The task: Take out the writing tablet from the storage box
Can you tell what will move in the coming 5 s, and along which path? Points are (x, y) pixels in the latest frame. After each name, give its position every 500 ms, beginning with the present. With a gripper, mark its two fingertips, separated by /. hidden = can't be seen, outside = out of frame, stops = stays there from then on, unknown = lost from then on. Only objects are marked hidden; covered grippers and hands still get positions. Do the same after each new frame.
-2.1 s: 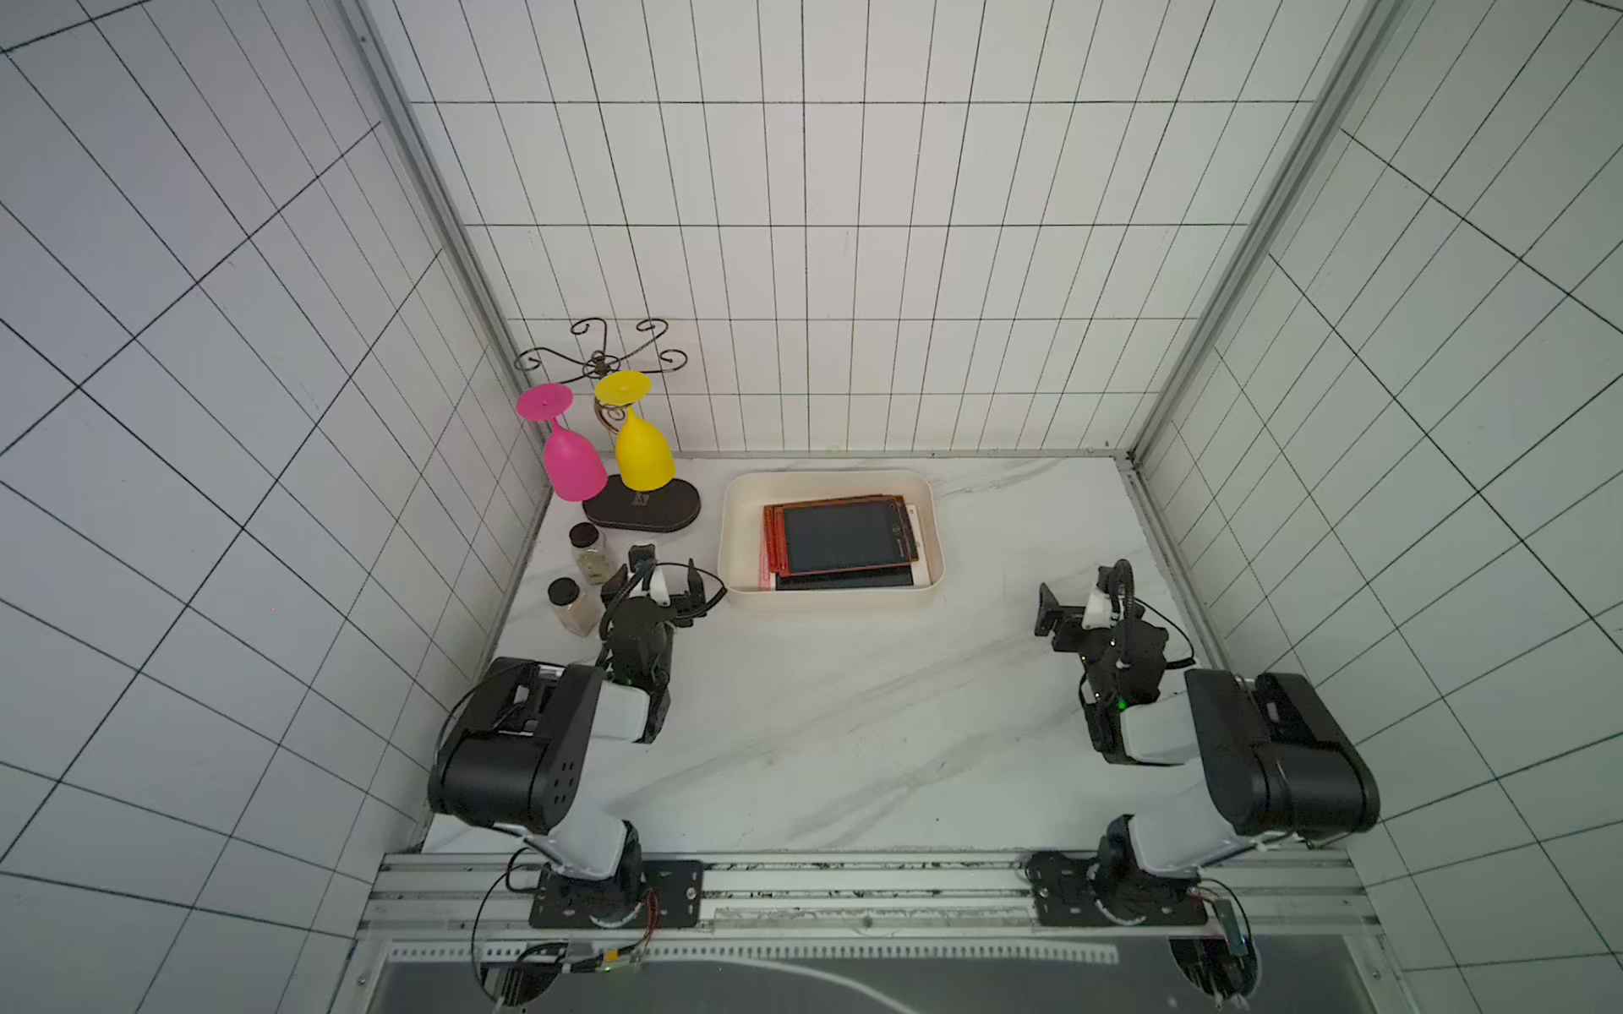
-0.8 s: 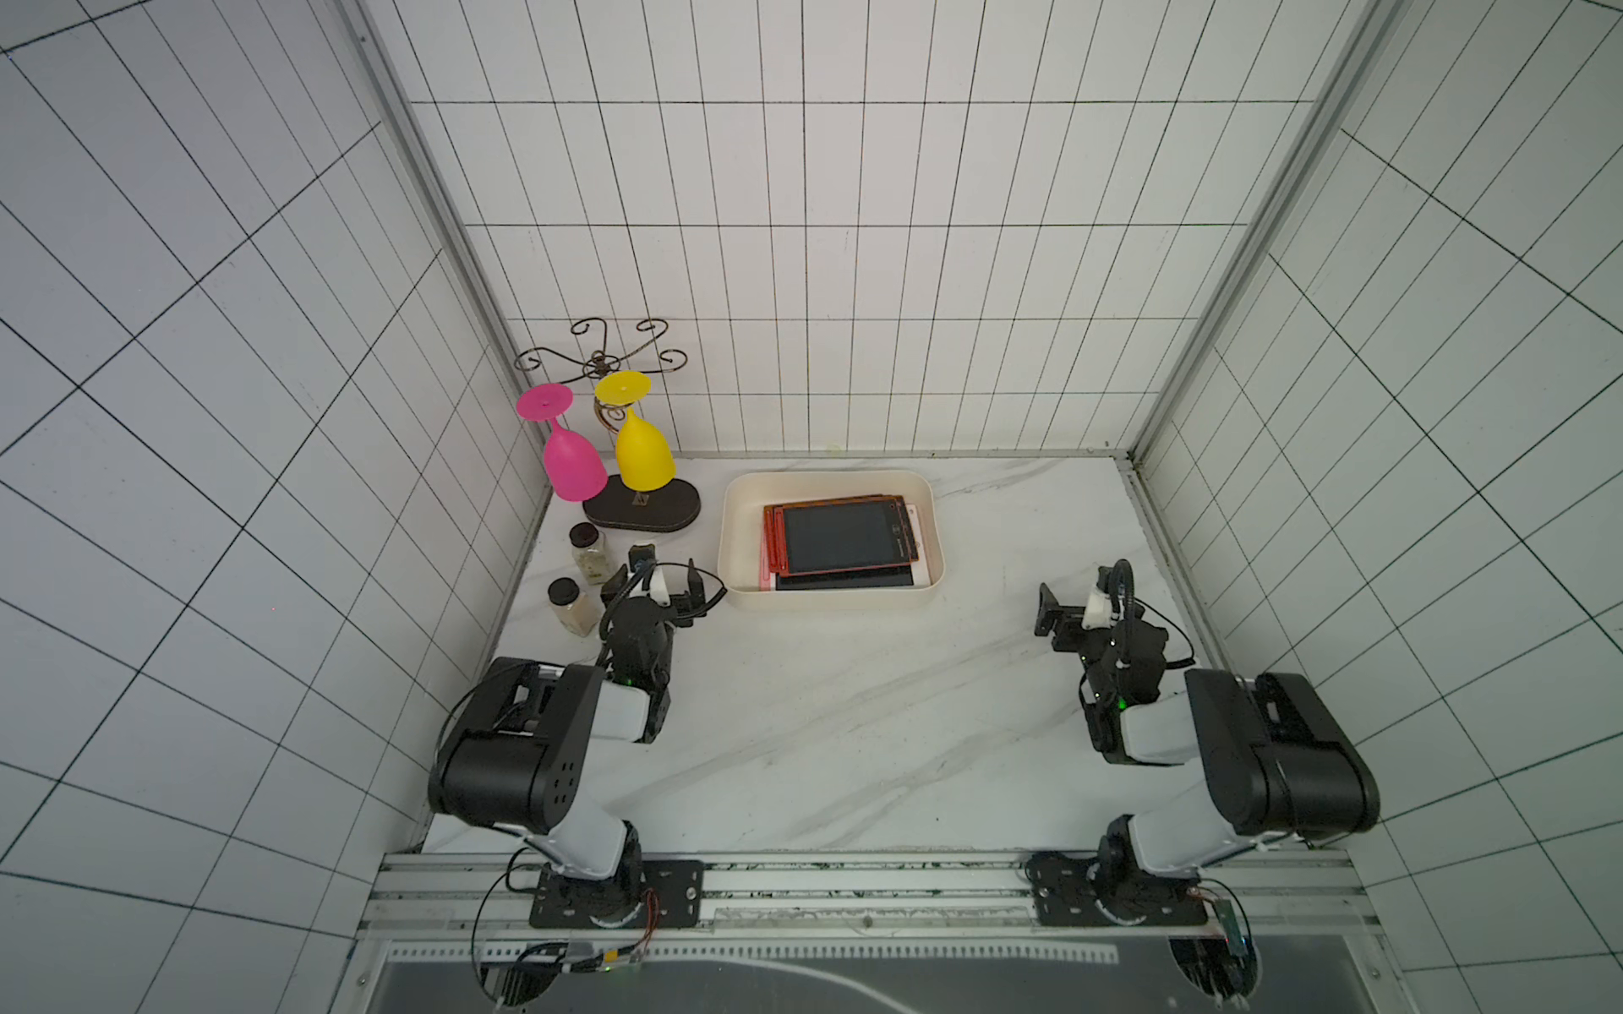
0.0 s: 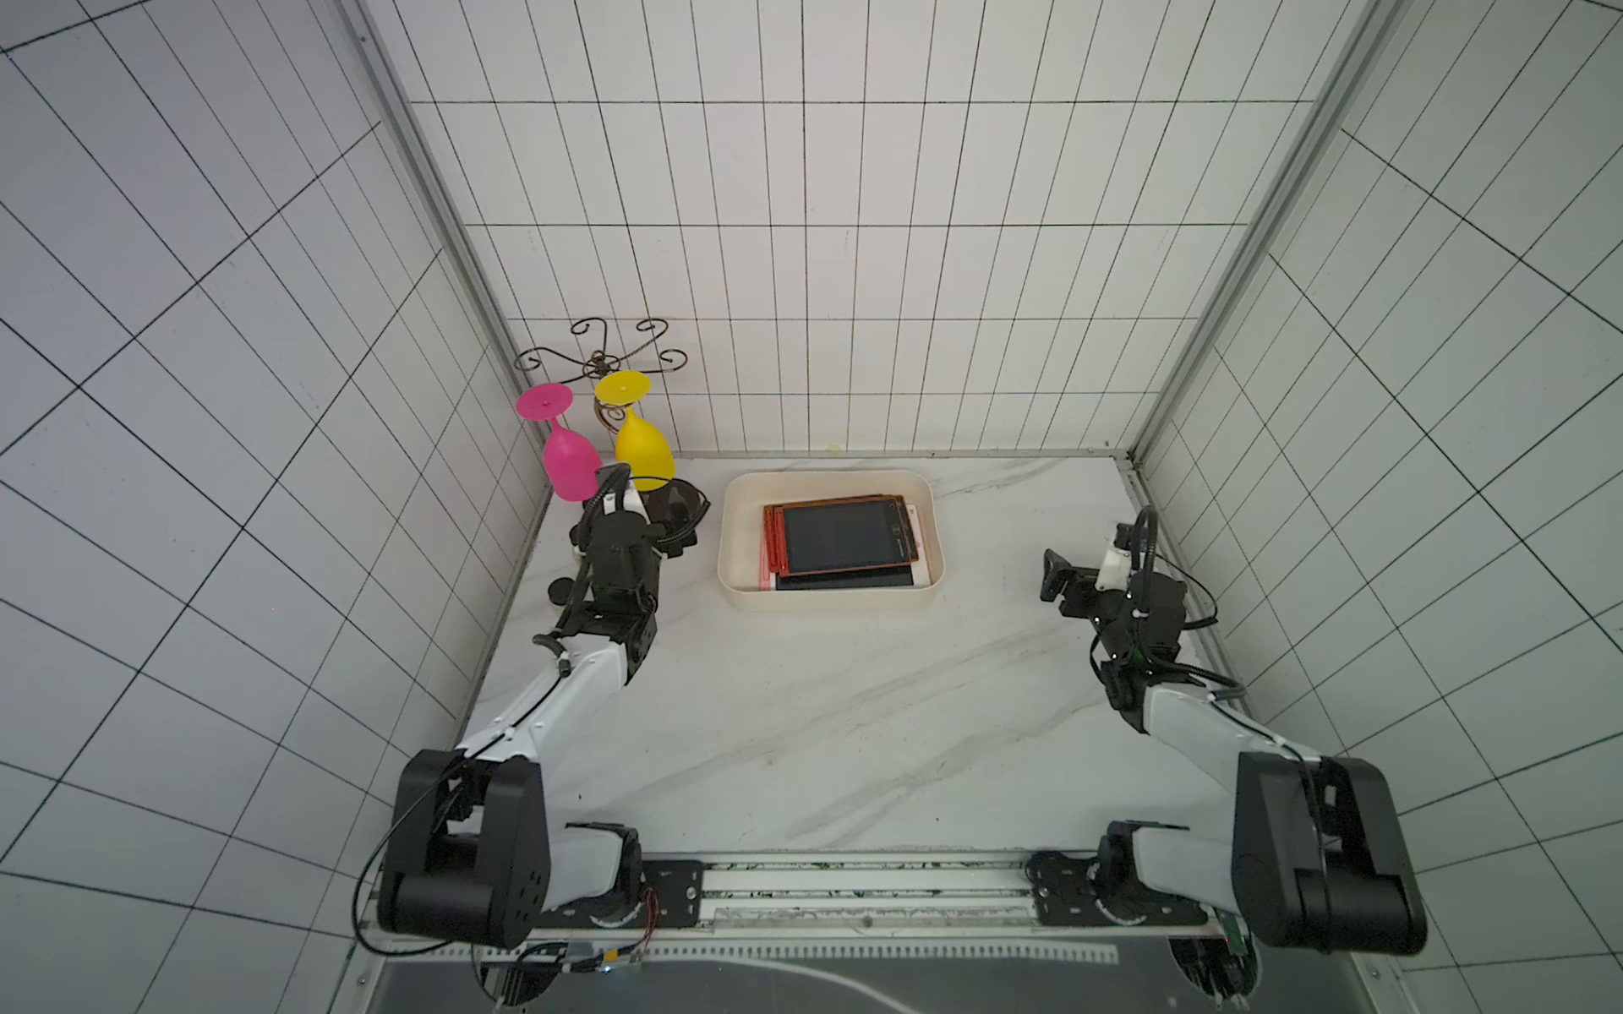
red writing tablet: (839, 535) (839, 535) (839, 535) (839, 535) (839, 535) (838, 535) (827, 538) (803, 541) (794, 542) stops
left gripper: (682, 494)/(692, 532) (695, 487)/(702, 520) (733, 520)/(736, 552) (735, 544)/(737, 568) stops
right gripper: (1047, 555)/(1042, 596) (1024, 482)/(1027, 515) (898, 479)/(903, 506) (880, 501)/(885, 527) (878, 513)/(883, 538) (871, 525)/(876, 550) (860, 525)/(866, 550) (838, 529)/(847, 550) (838, 529)/(846, 550) (839, 531)/(845, 553) (824, 536)/(832, 557)

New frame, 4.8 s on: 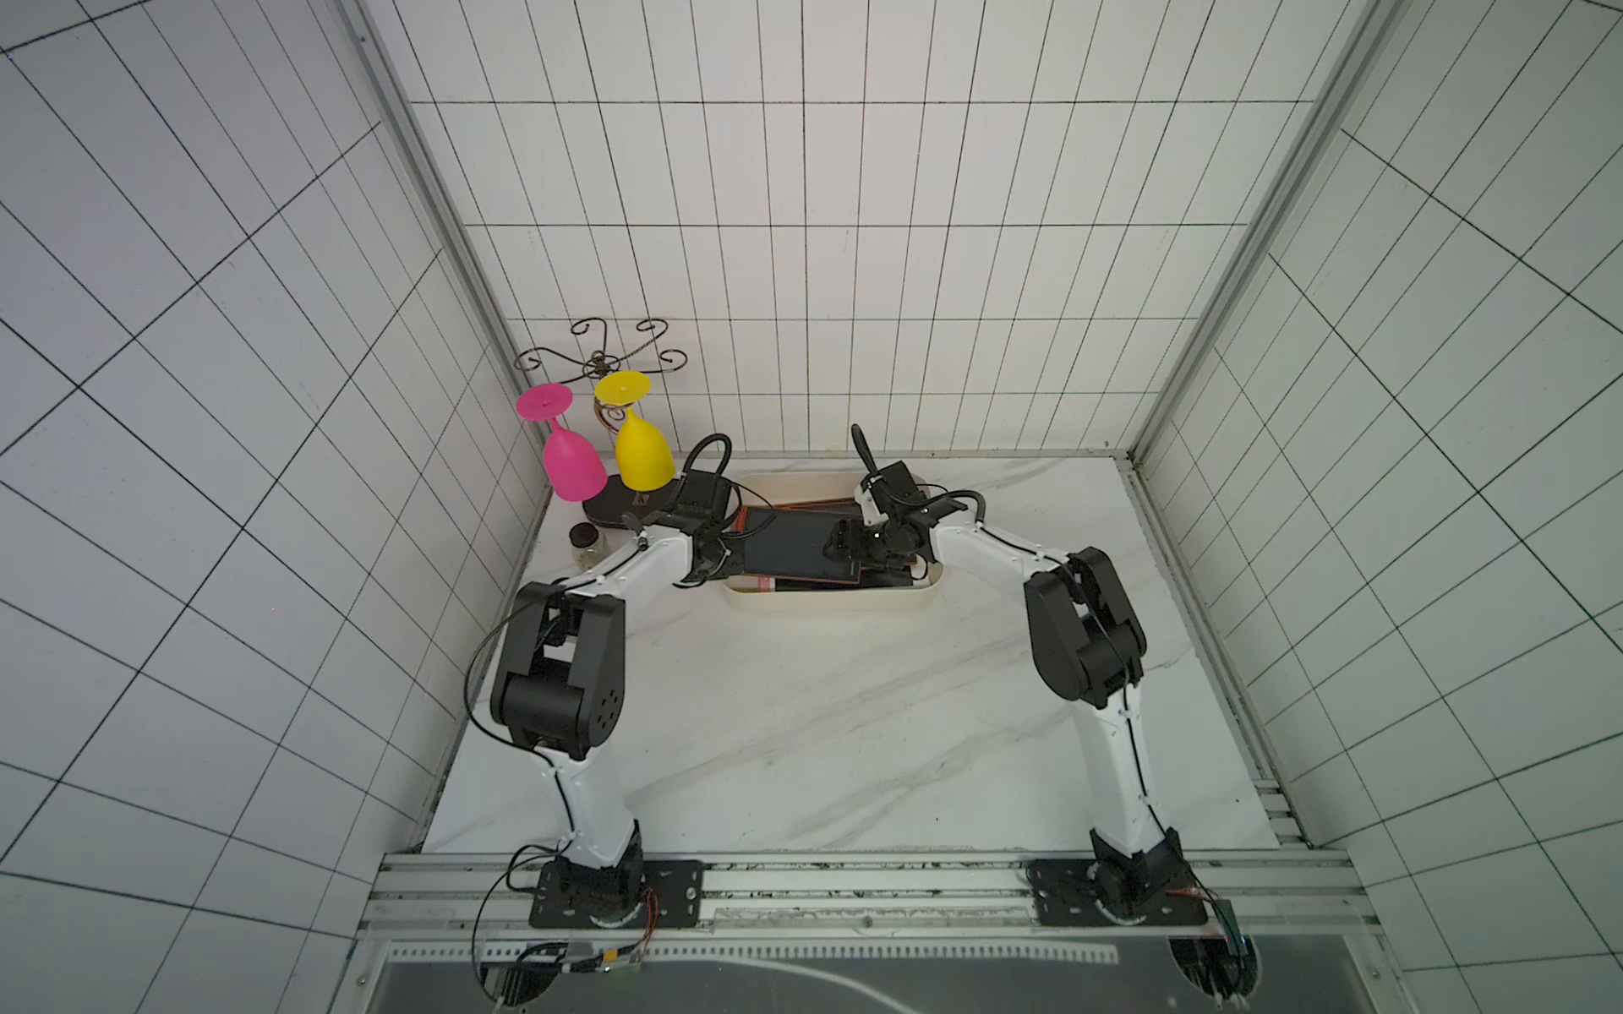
right gripper: (827, 537)/(834, 558) (819, 535)/(829, 555) (828, 520)/(836, 542) (845, 522)/(850, 545) (832, 536)/(839, 557) (829, 538)/(837, 559) (827, 530)/(835, 551) (837, 524)/(843, 545) (835, 525)/(842, 544) (832, 517)/(840, 534) (829, 499)/(837, 516)

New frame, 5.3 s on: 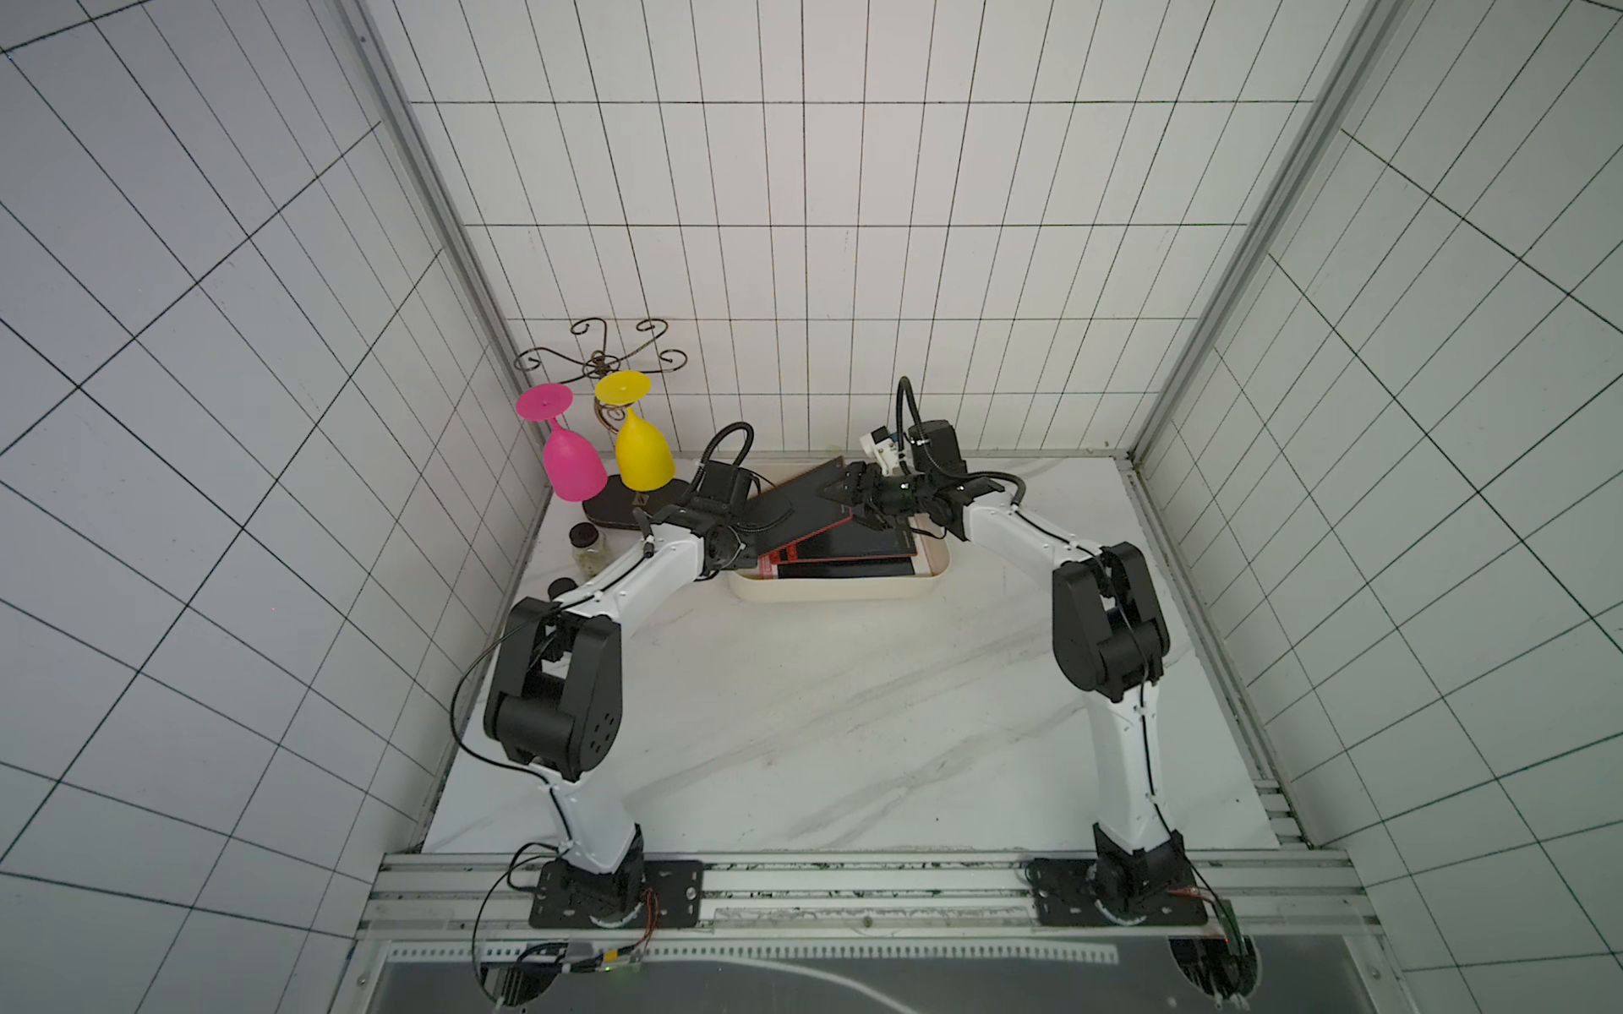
red writing tablet: (794, 510) (791, 510) (794, 510) (818, 504) (843, 486) (792, 548) (747, 610) (711, 652) (693, 651) (687, 657) (685, 662)
left gripper: (756, 537)/(753, 565) (752, 537)/(749, 565) (748, 536)/(746, 563) (745, 522)/(744, 548) (735, 483)/(738, 512) (723, 480)/(727, 513) (720, 495)/(725, 528) (720, 508)/(725, 541) stops
right gripper: (824, 489)/(832, 504) (834, 492)/(840, 506) (847, 496)/(852, 508) (872, 493)/(875, 505) (905, 483)/(907, 493) (861, 550)/(864, 562) (815, 612)/(818, 624) (777, 653)/(780, 666) (759, 651)/(762, 665) (751, 651)/(756, 672) (751, 643)/(766, 678)

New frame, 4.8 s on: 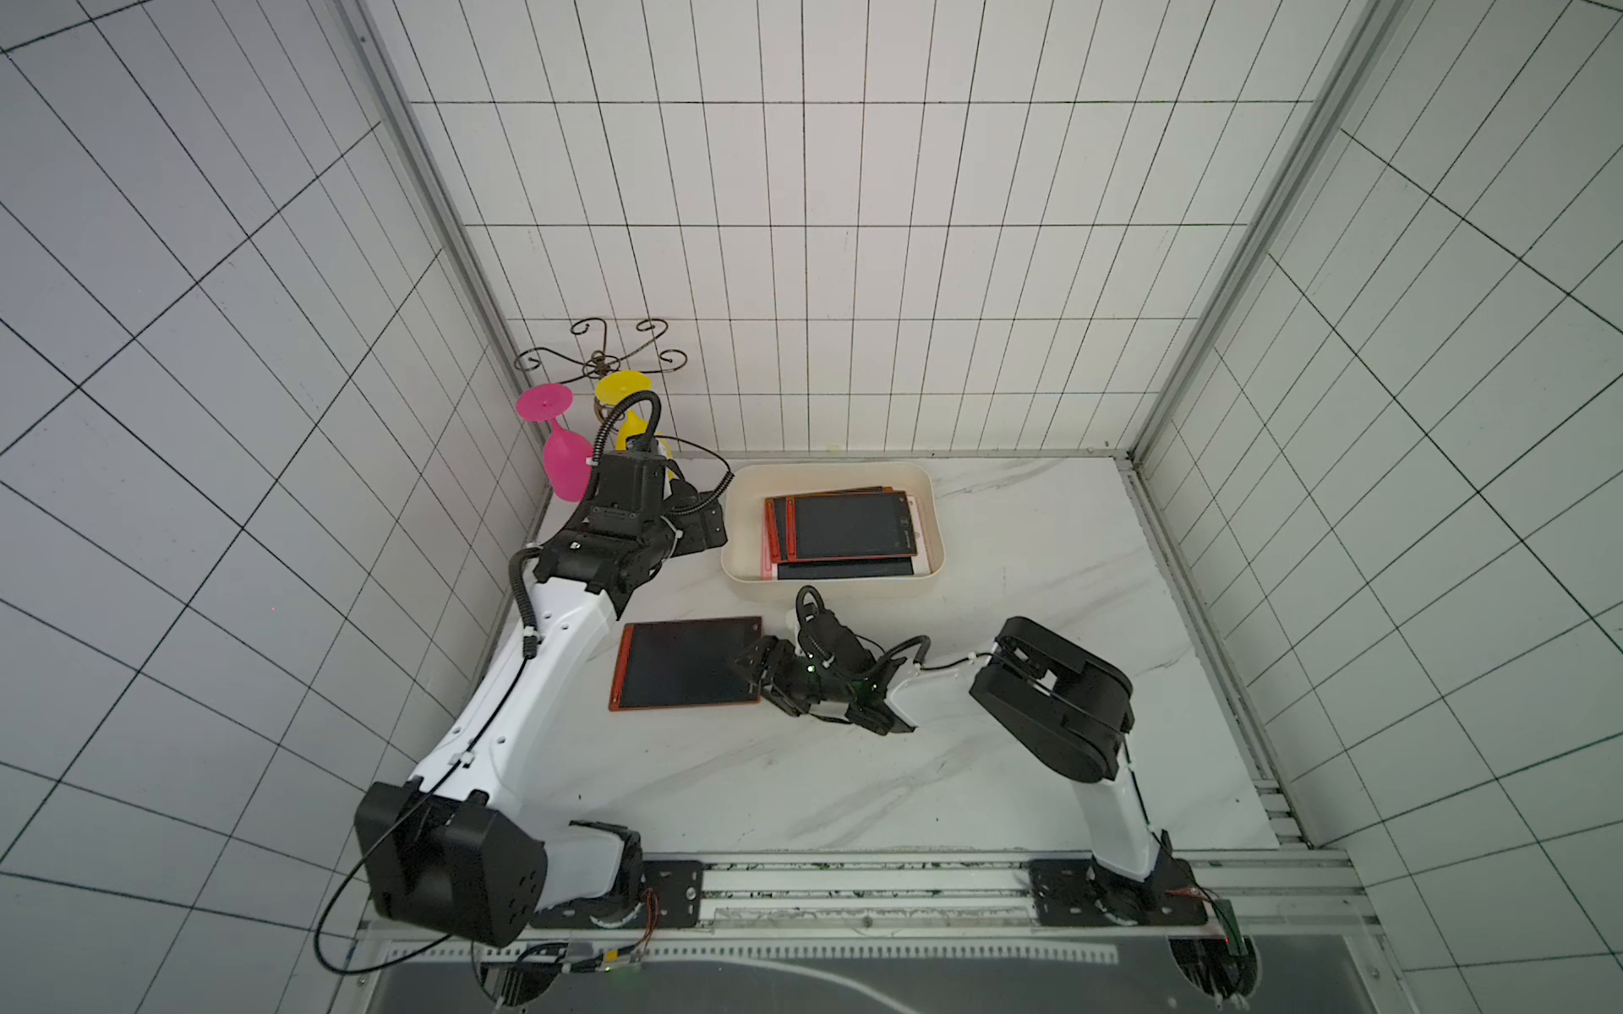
left gripper: (720, 512)/(725, 545) (724, 513)/(728, 545) (728, 515)/(731, 545) (732, 517)/(735, 545) (734, 524)/(735, 551) (735, 532)/(735, 558) (744, 503)/(745, 531) (760, 484)/(762, 513) (809, 507)/(804, 530) (818, 518)/(811, 540) (827, 530)/(819, 550)
right gripper: (748, 651)/(756, 679) (792, 608)/(803, 643) (860, 551)/(864, 585) (927, 493)/(926, 526) (939, 492)/(936, 522) (936, 504)/(933, 532) stops

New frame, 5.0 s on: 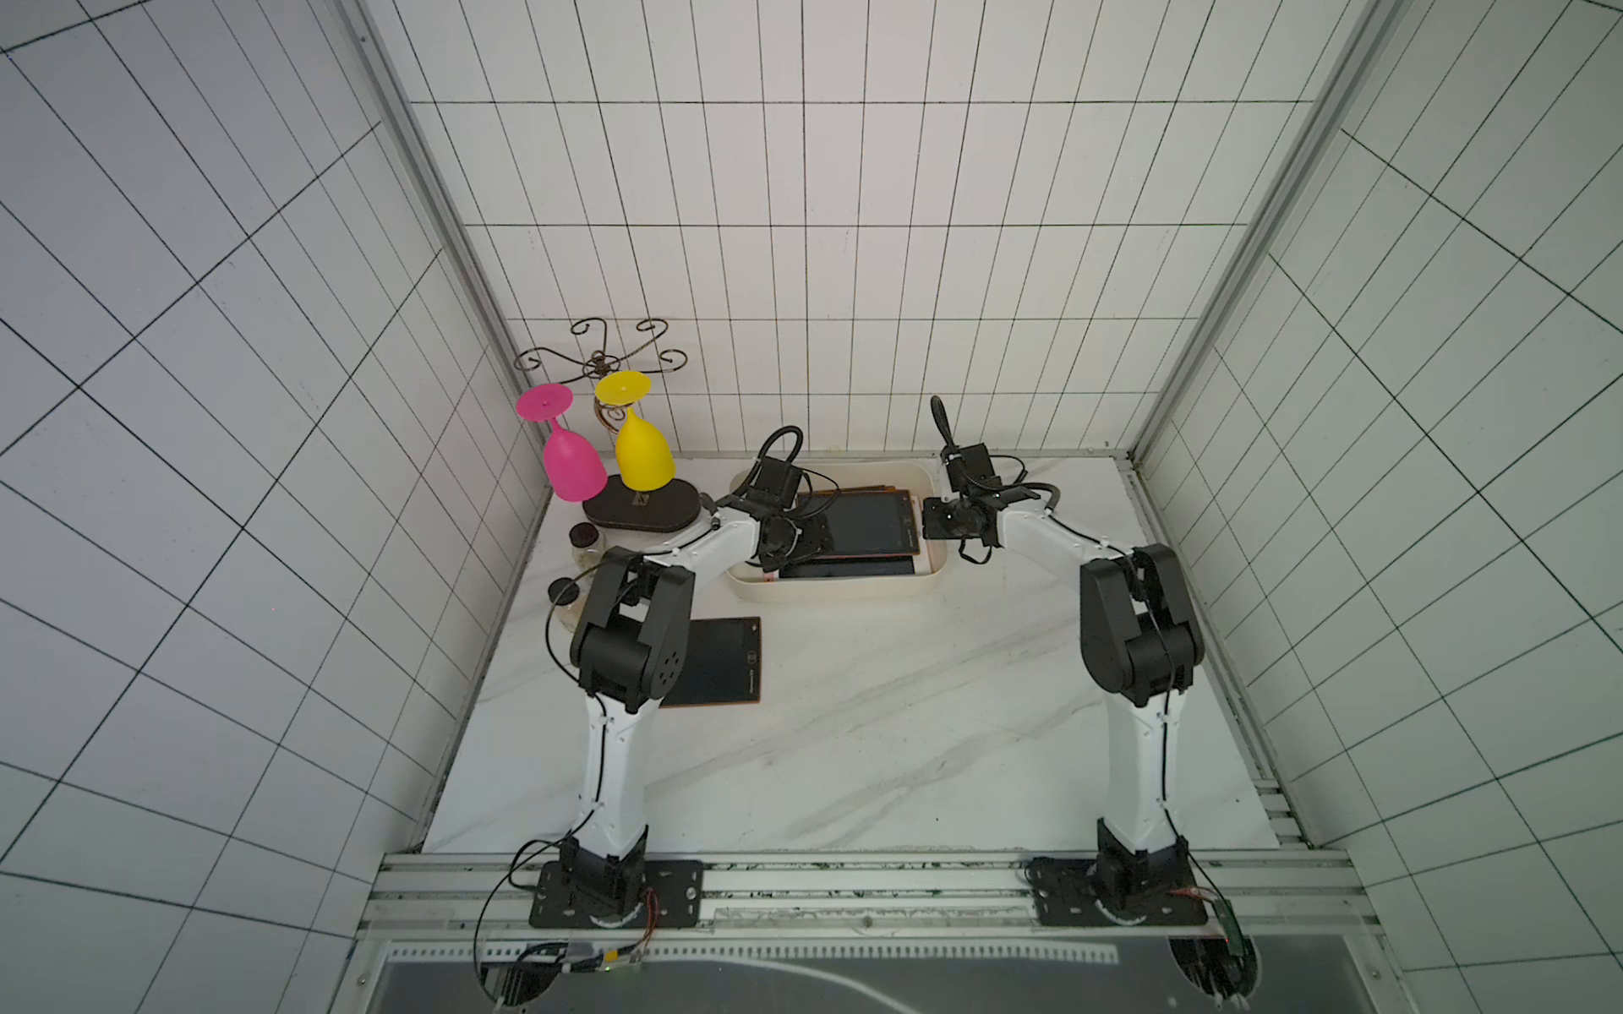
left gripper: (827, 530)/(819, 550) (839, 530)/(830, 548) (854, 505)/(843, 526) (846, 498)/(836, 521) (829, 511)/(821, 534) (842, 520)/(833, 544) (851, 518)/(841, 542) (847, 502)/(839, 526) (837, 496)/(831, 518) stops

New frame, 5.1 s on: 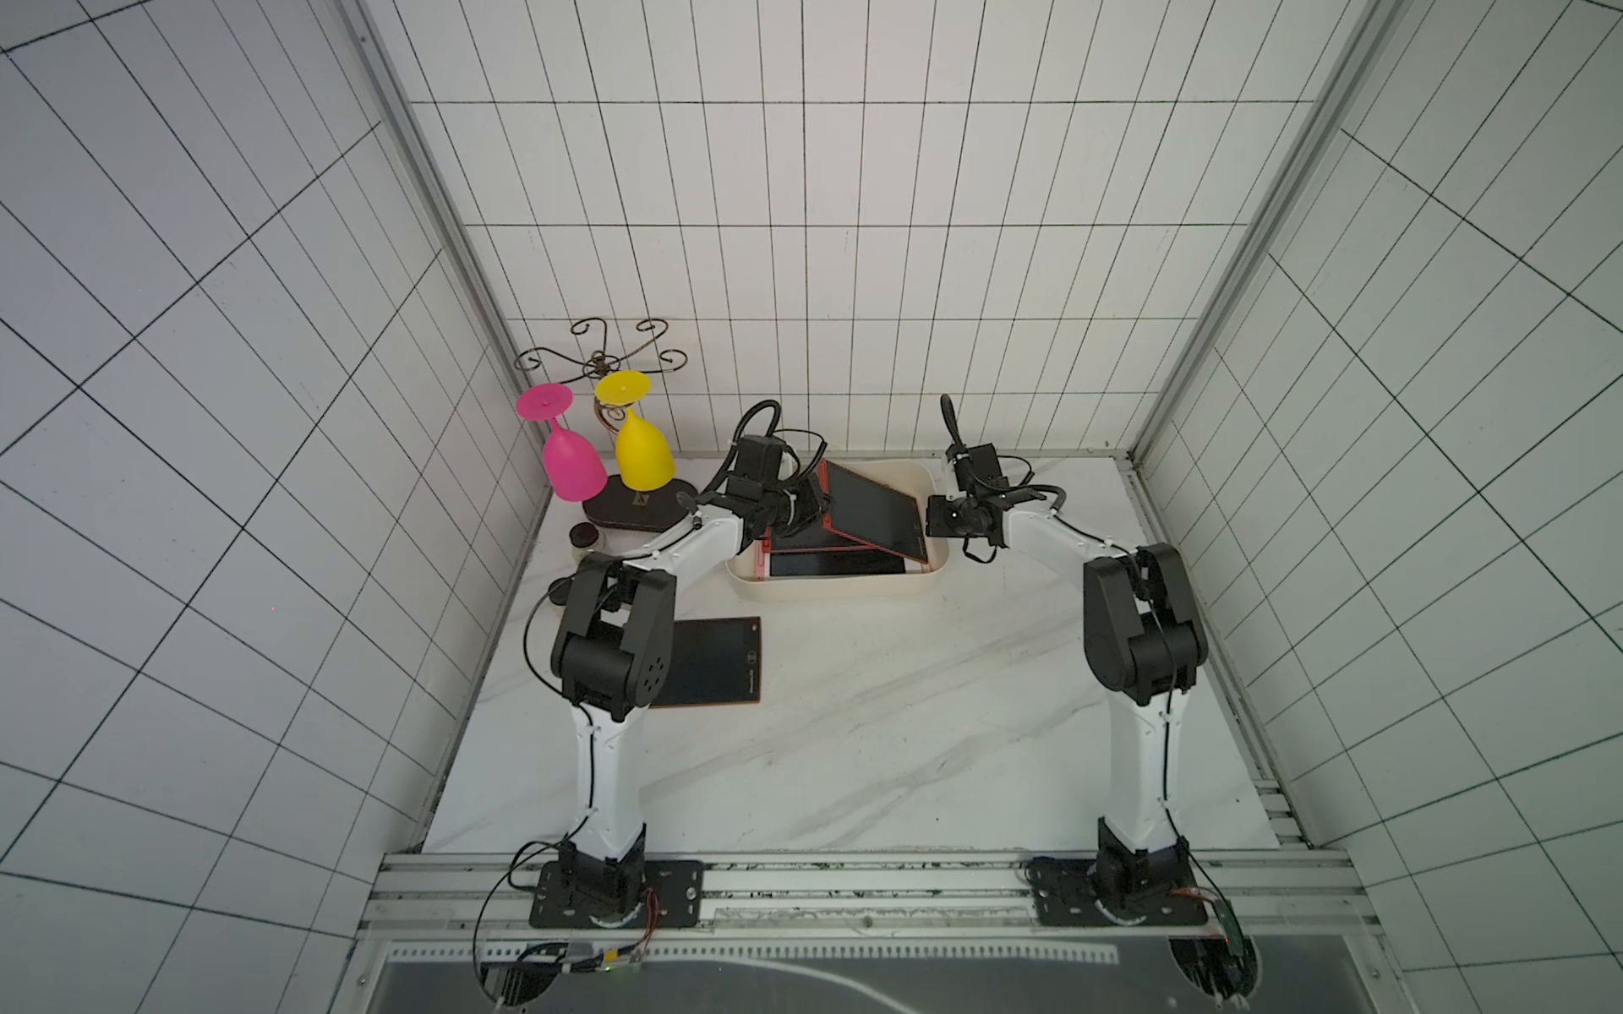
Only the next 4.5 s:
red writing tablet: (870, 510) (837, 464) (827, 486) (814, 515) (809, 555) (819, 586) (837, 619) (846, 633) (854, 638) (862, 642)
left gripper: (827, 499)/(824, 512) (796, 456)/(794, 469) (778, 479)/(776, 492) (761, 504)/(758, 517) (756, 545)/(753, 558) (763, 573)/(761, 586) (783, 606)/(780, 619) (798, 626)/(795, 639) (805, 634)/(803, 648) (806, 644)/(804, 661)
right gripper: (928, 504)/(928, 532) (928, 504)/(928, 532) (927, 498)/(926, 526) (928, 497)/(926, 525) (931, 494)/(928, 522) (931, 494)/(928, 522) (942, 463)/(937, 495) (952, 462)/(945, 495) (956, 475)/(948, 508) (955, 481)/(948, 514)

